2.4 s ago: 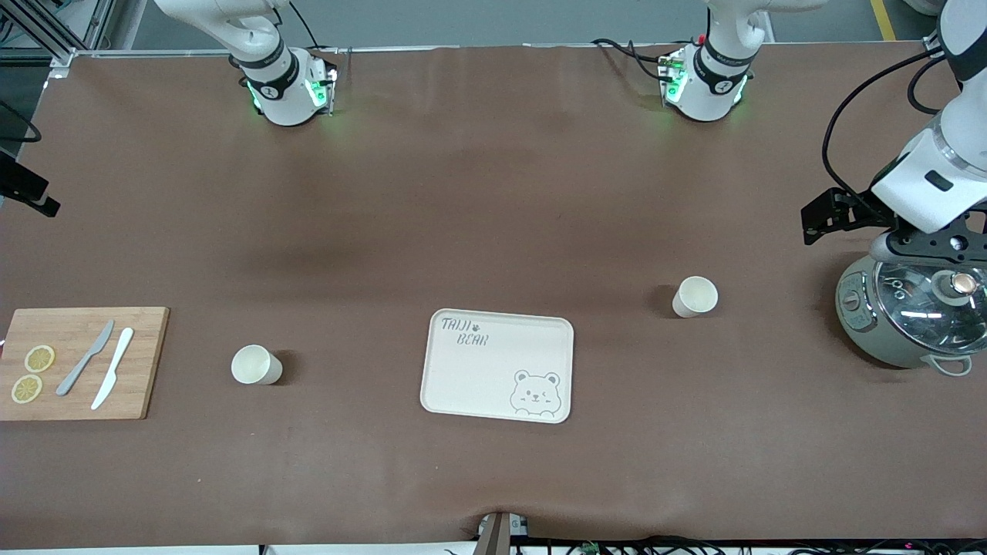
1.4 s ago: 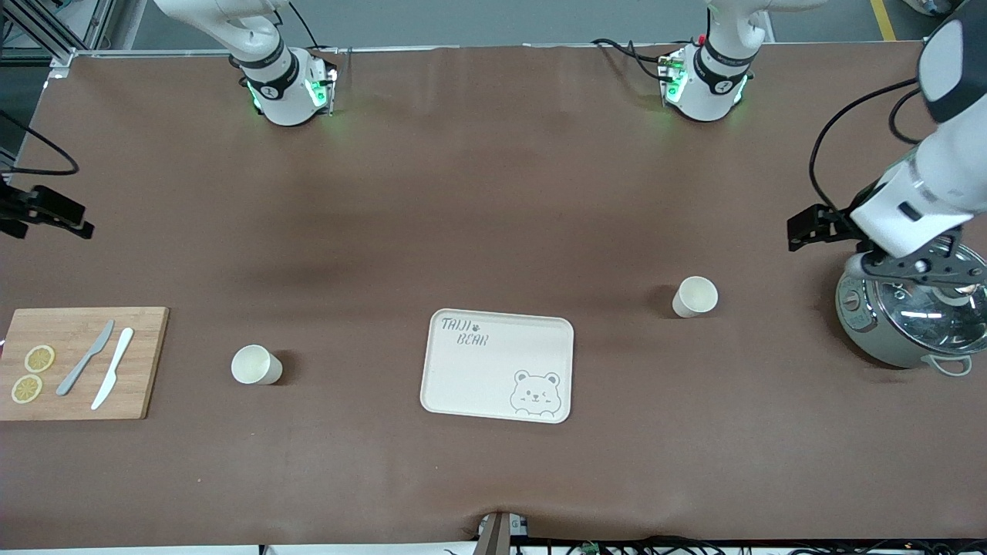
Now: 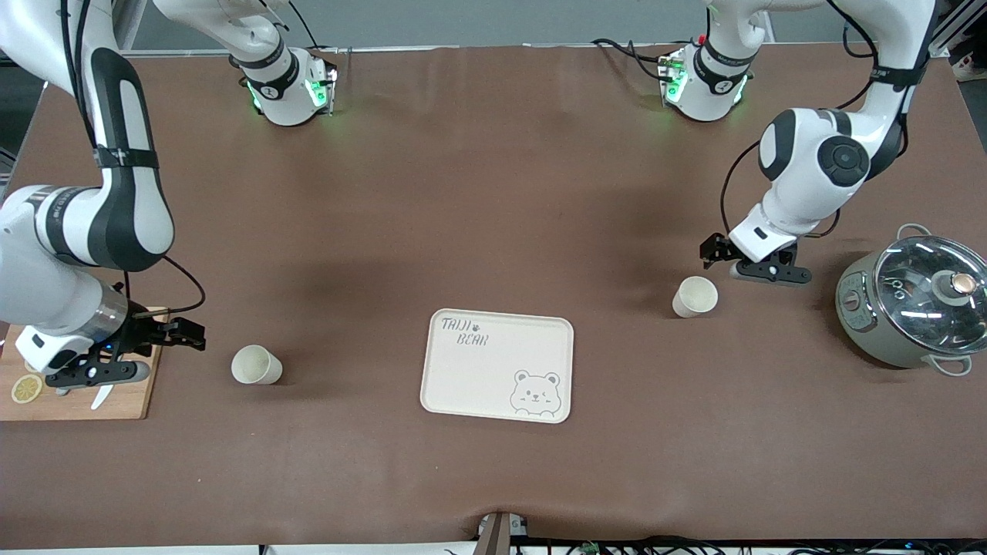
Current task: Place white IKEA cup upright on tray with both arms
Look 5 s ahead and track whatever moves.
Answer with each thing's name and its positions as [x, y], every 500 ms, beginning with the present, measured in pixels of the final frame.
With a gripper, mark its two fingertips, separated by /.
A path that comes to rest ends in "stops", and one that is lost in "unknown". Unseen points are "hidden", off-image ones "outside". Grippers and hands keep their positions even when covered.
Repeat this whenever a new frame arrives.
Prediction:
white cup: [696, 298] [696, 300] [696, 301] [696, 301] [696, 301] [695, 301] [692, 307] [652, 310] [609, 319] [588, 331] [569, 340]
robot's left gripper: [707, 266]/[750, 272] [696, 280]/[737, 286] [697, 286]/[738, 292] [699, 292]/[741, 297] [694, 297]/[735, 303] [701, 305]/[722, 308] [709, 312]/[710, 312] [664, 311]/[665, 311] [621, 318]/[622, 318] [594, 331]/[596, 330] [580, 338]/[582, 337]
robot's right gripper: [152, 351]/[202, 345] [178, 347]/[228, 337] [188, 342]/[237, 331] [166, 347]/[216, 337] [174, 361]/[222, 354] [194, 367]/[239, 361] [201, 368]/[245, 362] [215, 370]/[258, 362] [222, 371]/[264, 364] [231, 371]/[254, 368] [245, 370]/[247, 370]

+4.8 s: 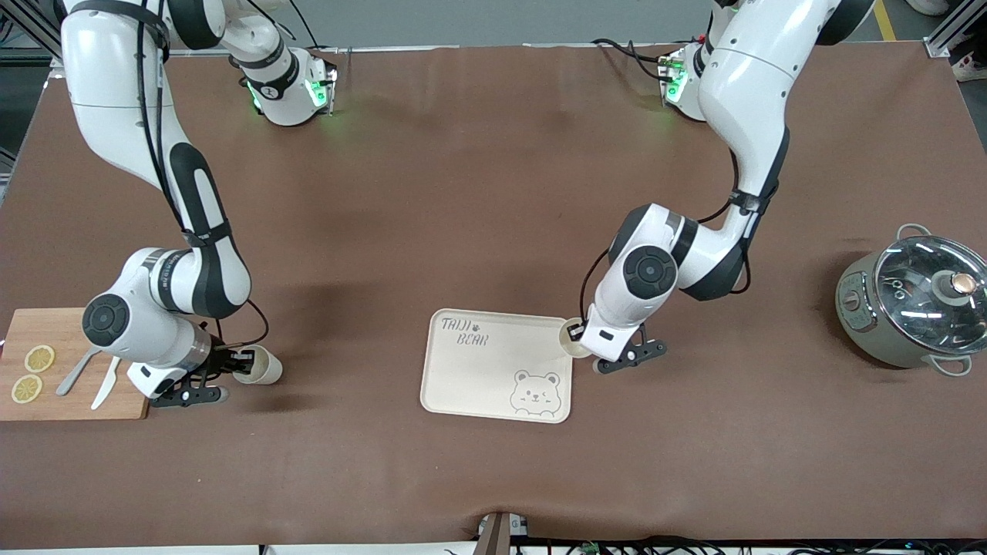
white cup: [256, 365] [259, 365] [259, 350] [366, 339] [425, 346] [437, 356] [445, 360] [452, 364] stops
white cup: [578, 338] [557, 342] [544, 339] stops
robot's left gripper: [589, 335]/[591, 335] [567, 339]/[569, 338] [557, 336]/[558, 336] [549, 335]/[565, 330] [552, 324]/[591, 307] [623, 333]/[671, 321] [737, 336]/[791, 331] [768, 338]/[822, 331] [788, 342]/[840, 332] [763, 342]/[815, 332] [770, 343]/[823, 333]
robot's right gripper: [240, 370]/[248, 369] [246, 370]/[248, 370] [242, 351]/[244, 351] [369, 332]/[371, 332] [419, 347]/[420, 347] [424, 356]/[426, 357] [440, 360]/[442, 361] [441, 362]/[447, 363] [413, 349]/[450, 359] [275, 269]/[328, 281] [126, 274]/[181, 277]

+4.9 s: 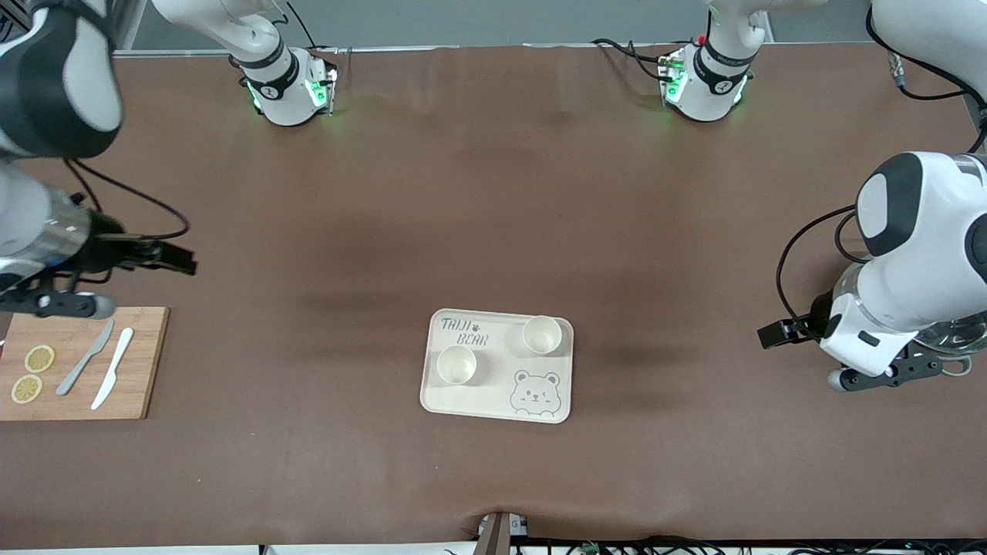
robot's left gripper: [766, 343]/[819, 332] [821, 342]/[877, 333] [827, 340]/[882, 332] [797, 334]/[854, 332] [807, 326]/[865, 326] [808, 323]/[865, 322] [826, 324]/[883, 322] [814, 323]/[870, 322] [791, 323]/[845, 322] stops
robot's right gripper: [139, 265]/[195, 269] [126, 295]/[178, 294] [105, 295]/[161, 292] [85, 255]/[142, 254] [67, 224]/[123, 226] [69, 229]/[124, 234] [58, 228]/[113, 234] [7, 233]/[65, 232] [49, 233]/[101, 244] [70, 229]/[121, 244] [86, 231]/[138, 244]

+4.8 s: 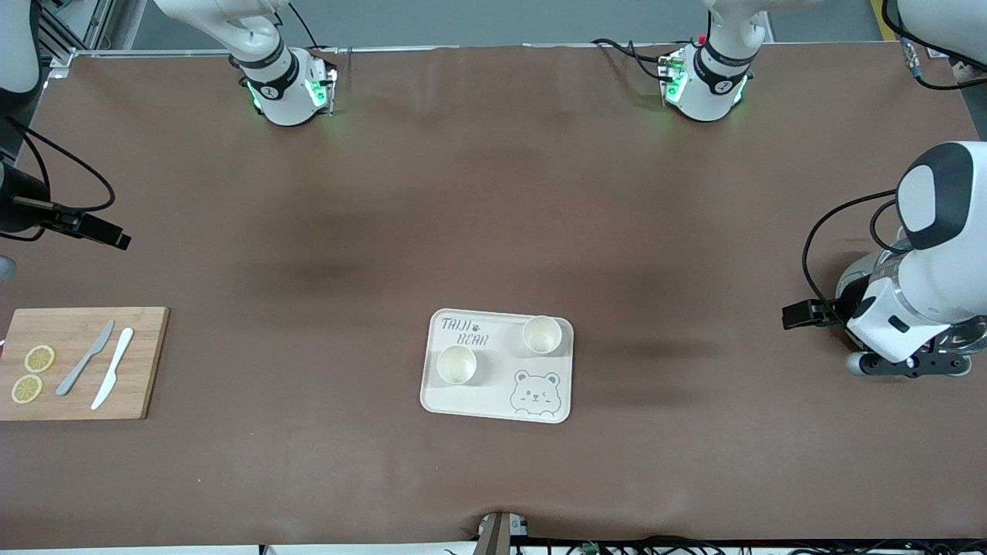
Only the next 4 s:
robot's left gripper: [787, 324]/[842, 323] [795, 326]/[849, 324] [812, 328]/[867, 324] [809, 330]/[864, 326] [812, 345]/[866, 340] [804, 335]/[861, 332] [775, 310]/[835, 313] [774, 305]/[833, 311] [762, 297]/[821, 305]
robot's right gripper: [76, 229]/[127, 244] [99, 233]/[152, 244] [117, 234]/[173, 241] [119, 233]/[175, 240] [122, 232]/[177, 238] [125, 231]/[180, 237] [120, 229]/[175, 235] stops

